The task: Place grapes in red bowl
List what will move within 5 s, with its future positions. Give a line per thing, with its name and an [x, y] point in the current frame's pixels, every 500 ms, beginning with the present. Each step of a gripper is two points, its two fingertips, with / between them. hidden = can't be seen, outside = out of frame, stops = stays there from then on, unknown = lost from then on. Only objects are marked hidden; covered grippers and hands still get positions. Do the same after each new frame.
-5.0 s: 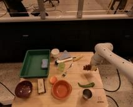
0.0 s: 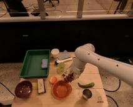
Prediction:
bunch of dark red grapes: [69, 78] [69, 78] [68, 79] [67, 80] [66, 81] [65, 82] [65, 83] [64, 83] [63, 84] [62, 85] [62, 86]
robot's right gripper: [73, 79]/[72, 78] [70, 81]/[69, 80] [68, 84]/[67, 83] [67, 85]/[66, 84] [66, 86]/[65, 85] [65, 86]/[65, 85] stops

